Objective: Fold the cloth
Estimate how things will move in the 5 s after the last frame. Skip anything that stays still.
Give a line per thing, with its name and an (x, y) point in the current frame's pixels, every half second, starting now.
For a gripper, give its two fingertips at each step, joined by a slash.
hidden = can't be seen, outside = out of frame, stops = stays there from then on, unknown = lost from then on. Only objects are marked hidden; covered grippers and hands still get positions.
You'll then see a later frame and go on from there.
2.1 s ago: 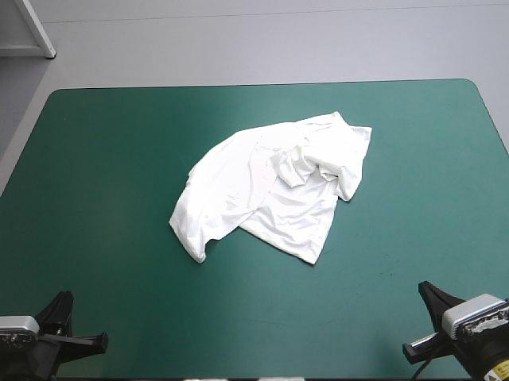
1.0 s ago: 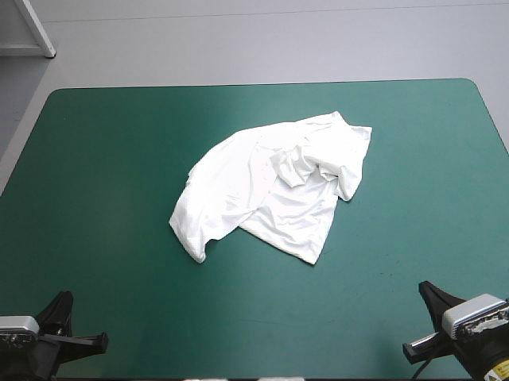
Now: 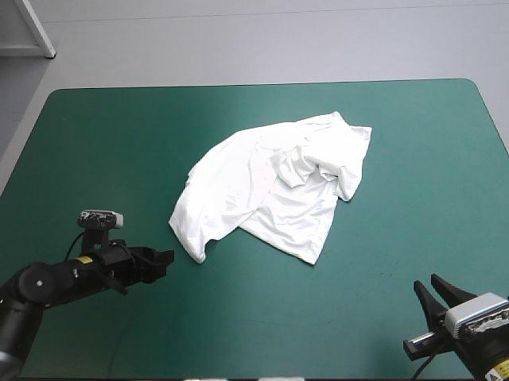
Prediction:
white t-shirt: (272, 183) (272, 183) (273, 183) (274, 183) (274, 183) (274, 183) (274, 183) (279, 180) (294, 164) (276, 136) (269, 207)
left gripper: (156, 252)/(173, 252) (172, 225)/(187, 237) (181, 219)/(191, 238) (188, 232)/(193, 239) (189, 235)/(193, 240) (189, 235)/(193, 240) (189, 236)/(193, 240) (189, 220)/(193, 224) (140, 162)/(145, 165) outside outside
right gripper: (416, 282)/(433, 275) (416, 282)/(433, 275) (416, 282)/(433, 275) (388, 205)/(405, 198) (363, 144)/(377, 136) (356, 136)/(366, 129) (353, 143)/(357, 140) (360, 123)/(364, 121) (374, 66)/(378, 63) (447, 46)/(452, 39) (492, 101)/(500, 92)

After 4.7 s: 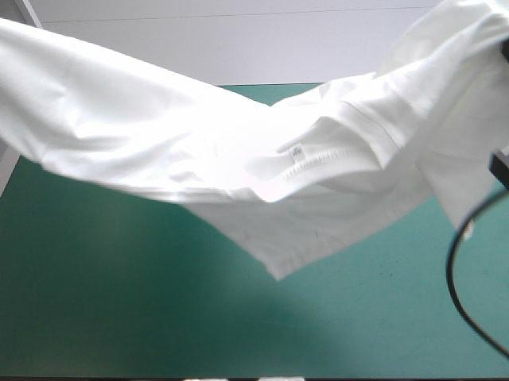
white t-shirt: (266, 137) (270, 265) (272, 235) (275, 208) (281, 196) (285, 189) stops
left gripper: outside outside outside (150, 123)/(157, 126) (170, 113)/(183, 118) (180, 117)/(197, 125) (202, 198)/(219, 210) (193, 219)/(211, 229) (166, 200)/(184, 206) (145, 153)/(166, 159) (142, 146)/(161, 150)
right gripper: (501, 49)/(506, 41) (485, 144)/(496, 132) (416, 139)/(423, 132) (363, 133)/(368, 127) (382, 121)/(388, 105) (401, 99)/(415, 83) (409, 137)/(435, 126) (407, 174)/(435, 164) (402, 199)/(427, 191) stops

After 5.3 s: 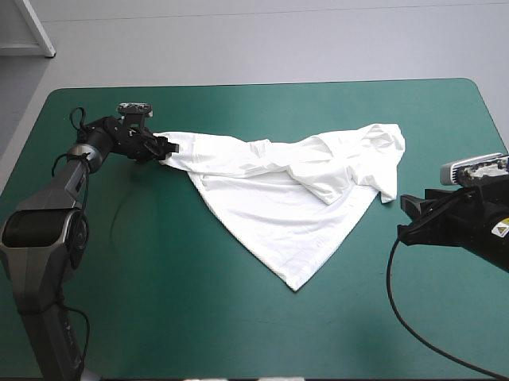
white t-shirt: (285, 189) (285, 189) (285, 189) (285, 189) (285, 189) (285, 187) (279, 166) (266, 128) (254, 313) (251, 203) (267, 209)
left gripper: (140, 152)/(159, 154) (145, 156)/(152, 159) (146, 157)/(151, 159) (146, 157)/(151, 159) (146, 157)/(151, 159) (143, 149)/(148, 151) (139, 137)/(144, 139) outside outside (71, 127)/(79, 131) (124, 136)/(130, 138)
right gripper: (402, 198)/(427, 191) (413, 195)/(438, 188) (406, 183)/(422, 172) (399, 164)/(409, 152) (398, 146)/(405, 139) (405, 140)/(409, 137) (410, 130)/(414, 127) outside outside (417, 149)/(420, 143) (388, 129)/(392, 125)

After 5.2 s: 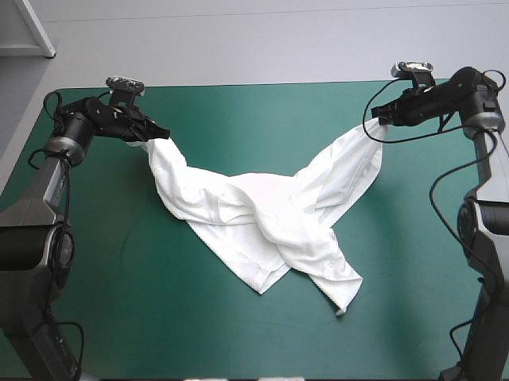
left gripper: (141, 139)/(146, 141) (142, 133)/(151, 139) (138, 116)/(154, 128) (130, 137)/(152, 148) (127, 196)/(153, 206) (131, 184)/(152, 194) (131, 132)/(145, 142) (119, 124)/(132, 141) (129, 133)/(139, 147) (134, 145)/(140, 153) (136, 154)/(139, 157)
right gripper: (379, 122)/(383, 119) (385, 116)/(393, 108) (392, 100)/(405, 82) (407, 119)/(422, 100) (402, 189)/(422, 178) (386, 222)/(407, 215) (374, 222)/(392, 215) (374, 224)/(392, 216) (374, 223)/(392, 216) (376, 231)/(395, 223) (362, 267)/(377, 253)

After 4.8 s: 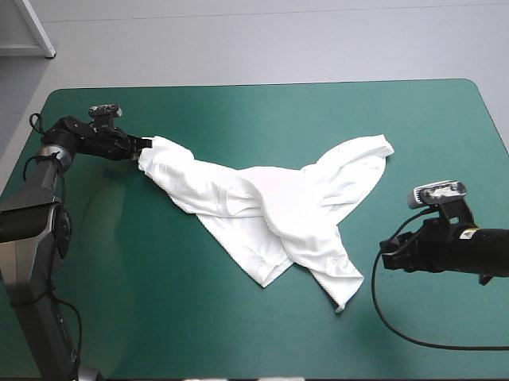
white t-shirt: (273, 206) (273, 206) (273, 206) (270, 200) (275, 178) (281, 177) (270, 197) (252, 222) (251, 229) stops
left gripper: (136, 153)/(139, 156) (137, 154)/(140, 157) (137, 154)/(140, 157) (134, 149)/(137, 152) (106, 108)/(111, 112) outside outside (113, 88)/(117, 90) (129, 111)/(133, 113) (115, 71)/(130, 84) (25, 93)/(52, 95)
right gripper: (381, 244)/(399, 236) (334, 299)/(345, 277) (334, 305)/(342, 297) (330, 259)/(335, 255) (404, 114)/(409, 109) outside outside (375, 57)/(379, 53) (365, 94)/(370, 91) (368, 80)/(380, 64) (394, 93)/(421, 84)

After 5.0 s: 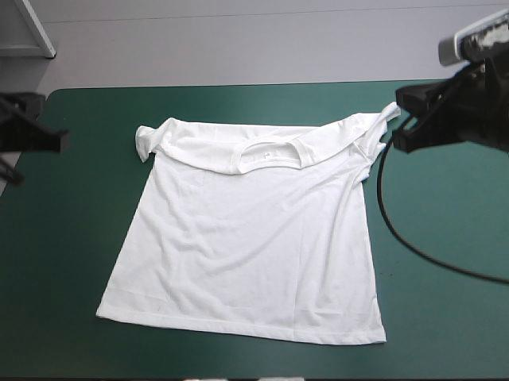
white t-shirt: (253, 230) (253, 230) (253, 230) (253, 230) (253, 230) (253, 230) (253, 230) (253, 230) (254, 229) (254, 229) (254, 217)
left gripper: (16, 95)/(44, 97) (43, 271)/(71, 265) (68, 290)/(91, 301) (80, 291)/(110, 297) (90, 299)/(118, 308) (96, 308)/(115, 317) (104, 307)/(115, 313) (113, 305)/(117, 308) (118, 299)/(123, 302) (118, 299)/(123, 302) (119, 279)/(124, 281)
right gripper: (397, 94)/(425, 87) (391, 198)/(418, 193) (393, 202)/(420, 198) (395, 201)/(422, 196) (395, 201)/(422, 196) (390, 224)/(414, 217) (378, 275)/(397, 262) (369, 317)/(383, 299) (369, 336)/(377, 317) (372, 329)/(378, 323) (371, 282)/(375, 278)

